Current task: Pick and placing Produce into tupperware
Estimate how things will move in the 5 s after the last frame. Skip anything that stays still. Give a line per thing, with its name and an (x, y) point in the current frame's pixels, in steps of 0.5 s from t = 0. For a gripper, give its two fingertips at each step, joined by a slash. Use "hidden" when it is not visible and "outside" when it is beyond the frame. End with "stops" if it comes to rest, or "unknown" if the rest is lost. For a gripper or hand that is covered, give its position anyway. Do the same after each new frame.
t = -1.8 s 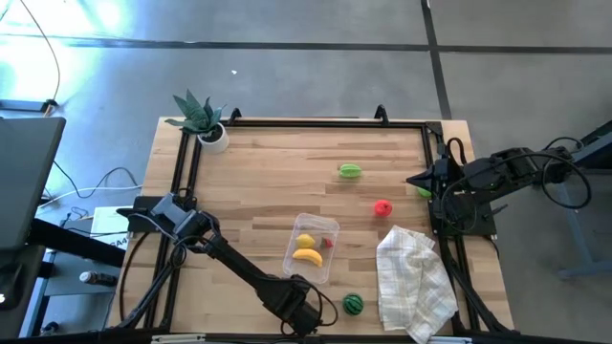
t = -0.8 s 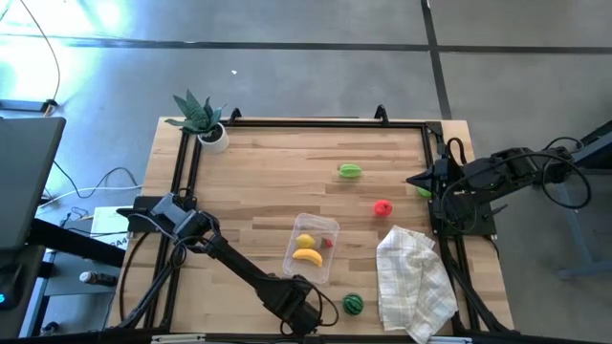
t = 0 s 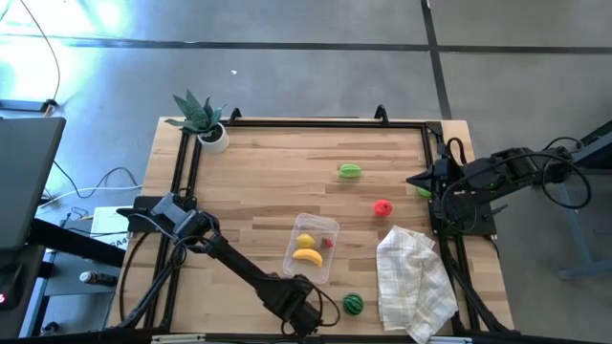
robot's left gripper: (285, 300)/(297, 316) (288, 303)/(300, 318) (288, 303)/(300, 319) (285, 304)/(296, 319) (288, 307)/(298, 322) (296, 312)/(300, 323) (297, 311)/(300, 323) (299, 305)/(309, 324) (302, 306)/(314, 325) (303, 309)/(316, 327) (309, 306)/(322, 323)

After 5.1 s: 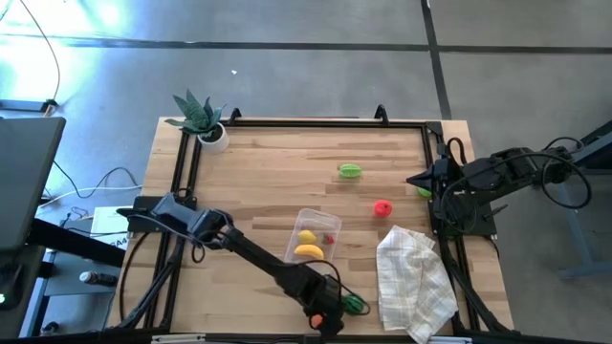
robot's left gripper: (315, 310)/(327, 328) (321, 312)/(332, 329) (323, 309)/(333, 328) (329, 305)/(334, 326) (330, 305)/(329, 328) (335, 308)/(328, 329) (335, 310)/(321, 328) (337, 307)/(323, 323) (337, 311)/(322, 327) stops

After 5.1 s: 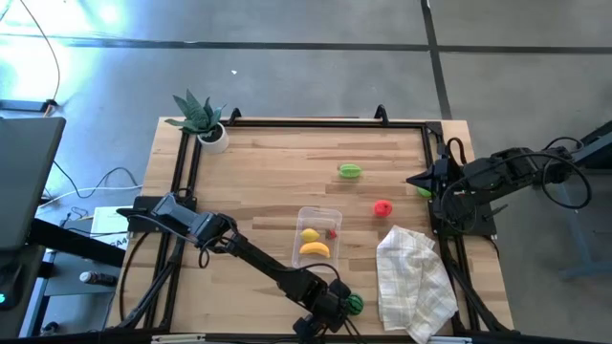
robot's left gripper: (337, 316)/(326, 328) (336, 316)/(325, 329) (334, 313)/(323, 328) (333, 279)/(324, 297) (315, 247)/(312, 254) (306, 290)/(301, 297) (306, 302)/(298, 315) (314, 303)/(295, 312) (323, 299)/(303, 306) stops

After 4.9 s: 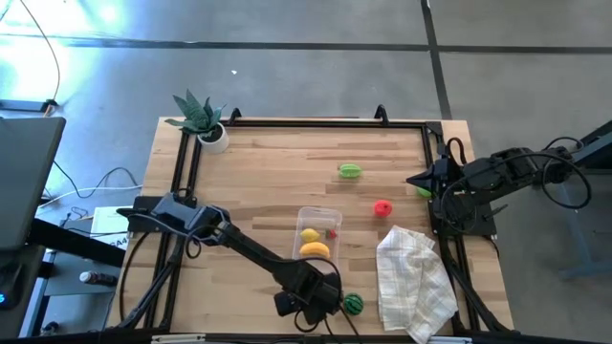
robot's left gripper: (322, 299)/(303, 306) (326, 294)/(307, 301) (330, 298)/(311, 306) (328, 300)/(309, 308) (327, 299)/(310, 306) (326, 299)/(311, 306) (326, 299)/(311, 306) (325, 301)/(311, 307) (325, 301)/(311, 307) (329, 302)/(315, 308) (332, 286)/(317, 293)

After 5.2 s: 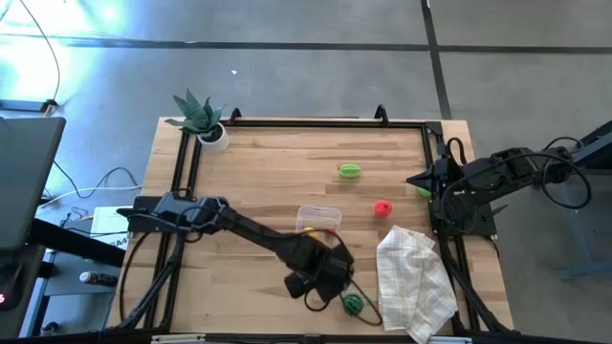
robot's left gripper: (334, 273)/(320, 281) (343, 233)/(330, 244) (331, 217)/(322, 228) (328, 221)/(319, 232) (331, 224)/(323, 235) (330, 226)/(322, 237) (330, 227)/(322, 238) (328, 229)/(321, 240) (330, 230)/(322, 242) (339, 241)/(333, 253) (351, 263)/(343, 279)

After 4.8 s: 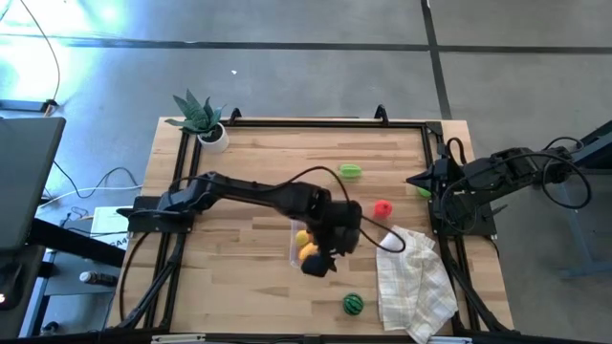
robot's left gripper: (343, 258)/(336, 272) (364, 285)/(352, 304) (366, 287)/(354, 306) (365, 287)/(353, 306) (365, 285)/(359, 294) (366, 281)/(362, 288) (368, 257)/(362, 271) (355, 205)/(347, 222) (346, 151)/(343, 165) (349, 156)/(346, 169) (347, 180)/(342, 191)

